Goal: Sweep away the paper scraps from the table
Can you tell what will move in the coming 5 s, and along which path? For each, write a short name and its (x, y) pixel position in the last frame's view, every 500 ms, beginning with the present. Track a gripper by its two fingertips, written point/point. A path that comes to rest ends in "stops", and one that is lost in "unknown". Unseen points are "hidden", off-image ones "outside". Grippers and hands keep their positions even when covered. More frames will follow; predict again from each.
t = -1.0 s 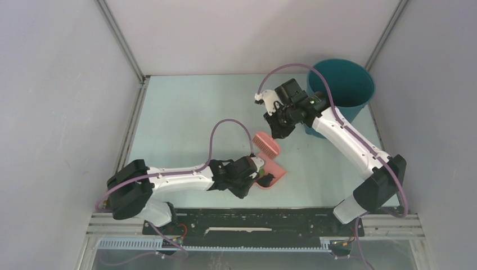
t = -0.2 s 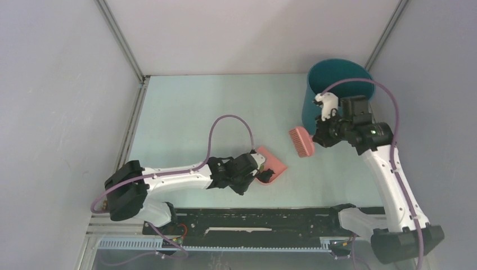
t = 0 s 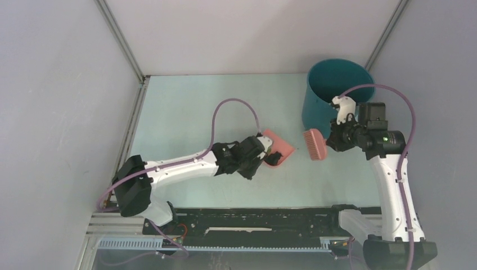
pink dustpan: (277, 148) (288, 110) (298, 84) (307, 66) (316, 48) (323, 52) (325, 53) (327, 44) (312, 52) (281, 93) (250, 135)
pink hand brush: (317, 144) (323, 156) (325, 162) (325, 163) (326, 165) (322, 166) (320, 168) (321, 168) (317, 170) (302, 178) (286, 185)
black paper scrap: (274, 158) (286, 120) (297, 94) (307, 77) (317, 61) hidden hidden hidden hidden hidden hidden
green paper scrap: (268, 151) hidden hidden hidden (297, 48) hidden hidden hidden hidden hidden hidden
robot's left gripper: (250, 170)/(253, 173) (266, 127)/(270, 130) (273, 105)/(278, 108) (278, 91)/(283, 93) (290, 73)/(294, 76) (294, 68)/(296, 72) (293, 61)/(293, 64) (298, 62)/(300, 65) (277, 71)/(281, 74) (257, 120)/(261, 123) (224, 165)/(228, 167)
robot's right gripper: (328, 142)/(329, 142) (336, 159)/(337, 159) (335, 159)/(337, 158) (336, 159)/(337, 158) (336, 163)/(337, 162) (334, 164)/(335, 164) (331, 165)/(332, 164) (332, 165)/(333, 164) (332, 163)/(334, 163) (317, 158)/(318, 158) (295, 169)/(296, 168)

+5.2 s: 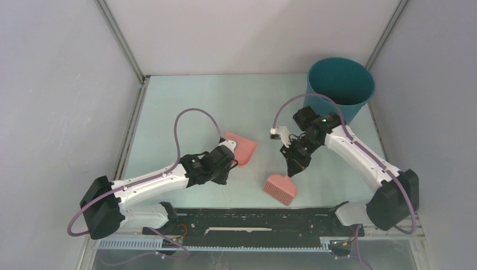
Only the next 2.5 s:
pink dustpan: (239, 150) (241, 160) (241, 165) (239, 164) stops
pink hand brush: (281, 188) (272, 190) (266, 183) (263, 176) stops
robot's left gripper: (222, 175)/(226, 177) (223, 188)/(227, 190) (224, 186)/(230, 189) (221, 184)/(231, 188) (219, 171)/(233, 177) (207, 131)/(228, 138)
robot's right gripper: (289, 175)/(290, 174) (276, 175)/(277, 174) (271, 168)/(272, 168) (267, 157)/(270, 153) (274, 144)/(286, 132) (288, 114)/(305, 104)

